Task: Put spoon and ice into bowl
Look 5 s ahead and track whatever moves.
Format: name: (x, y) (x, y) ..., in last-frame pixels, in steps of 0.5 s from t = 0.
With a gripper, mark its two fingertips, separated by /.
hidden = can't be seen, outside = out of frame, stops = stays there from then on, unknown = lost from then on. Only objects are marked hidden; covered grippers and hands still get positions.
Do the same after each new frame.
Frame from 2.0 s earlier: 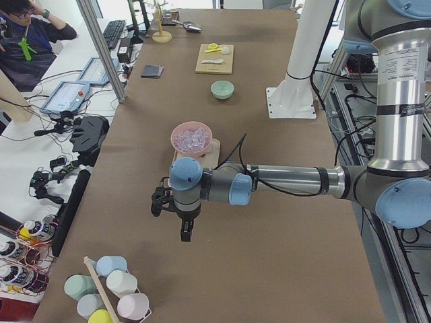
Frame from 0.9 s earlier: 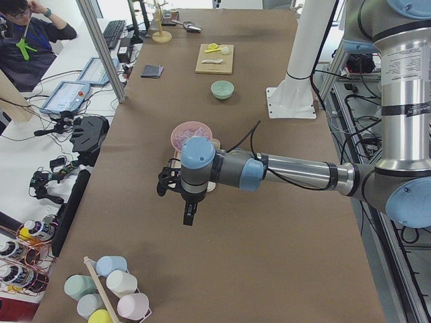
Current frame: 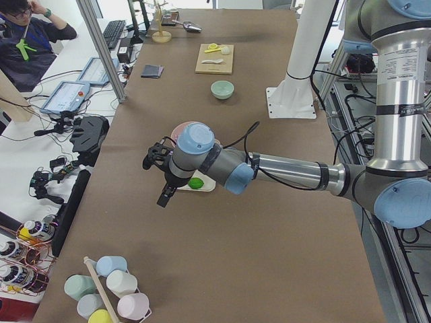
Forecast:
clear ice cube: hidden hidden hidden hidden (186, 141) (186, 141) (186, 141) (186, 141) (186, 141) (187, 135) (191, 123)
robot's left gripper: (162, 203)/(174, 182) (157, 181)/(171, 163) (167, 152)/(177, 136) (177, 138)/(184, 123) (183, 140)/(190, 127) (186, 143)/(192, 133) (186, 144)/(191, 135) (185, 142)/(189, 134) (185, 142)/(189, 134) (186, 140)/(188, 136) (187, 135)/(189, 131)
robot's right gripper: (208, 3)/outside (207, 11)/(201, 6) (203, 23)/(198, 18) (202, 35)/(199, 28) (203, 39)/(200, 32) stops

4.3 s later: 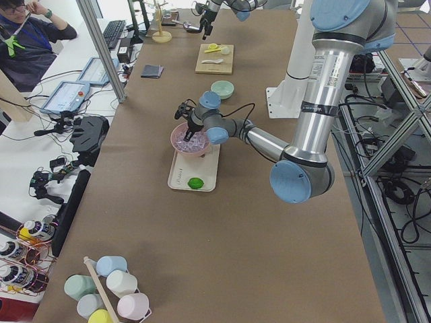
clear ice cube: (186, 141) (189, 129) (192, 116) (196, 104) (208, 96) (220, 90) (222, 92) hidden hidden hidden (222, 93)
robot's left gripper: (185, 141)/(189, 135) (186, 139)/(188, 135) (189, 127)/(191, 122) (193, 102)/(194, 97) (210, 93)/(211, 88) (218, 90)/(219, 86) (219, 90)/(220, 86) (219, 90)/(221, 79) (205, 89)/(210, 76) (173, 118)/(180, 104) (155, 165)/(167, 149)
robot's right gripper: (204, 40)/(200, 33) (204, 40)/(200, 33) (204, 40)/(200, 33) (204, 40)/(200, 33) (204, 41)/(200, 33) (204, 41)/(200, 34) (204, 41)/(200, 34) (204, 42)/(200, 34) (205, 45)/(202, 37) (206, 51)/(206, 44) (209, 59)/(209, 52)

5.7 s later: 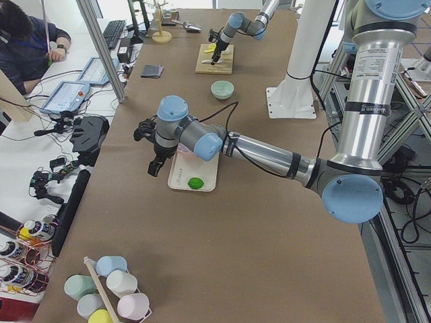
white spoon: (213, 61) (213, 61) (212, 61) (212, 61) (211, 61) (217, 68) (219, 74) (218, 81) (218, 87) stops
robot's right gripper: (212, 65)/(213, 59) (212, 64)/(212, 61) (212, 64)/(212, 62) (211, 63)/(211, 61) (210, 64)/(211, 63) (215, 71)/(216, 69) (216, 79)/(218, 77) (214, 83)/(216, 81) (212, 84)/(218, 78) (205, 77)/(212, 69) (195, 66)/(199, 56)

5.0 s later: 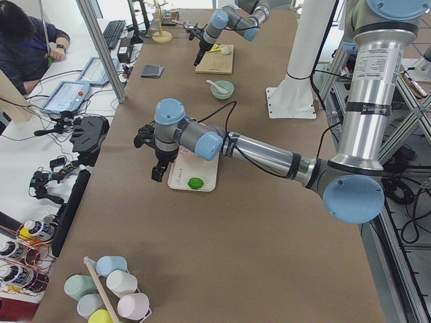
robot's left gripper: (159, 181)/(171, 164) (171, 209)/(178, 188) (185, 234)/(188, 210) stops
robot's right gripper: (195, 66)/(199, 57) (189, 53)/(191, 43) (190, 29)/(188, 21) (198, 8)/(194, 1) (215, 6)/outside (220, 7)/(217, 2) (221, 8)/(219, 2) stops

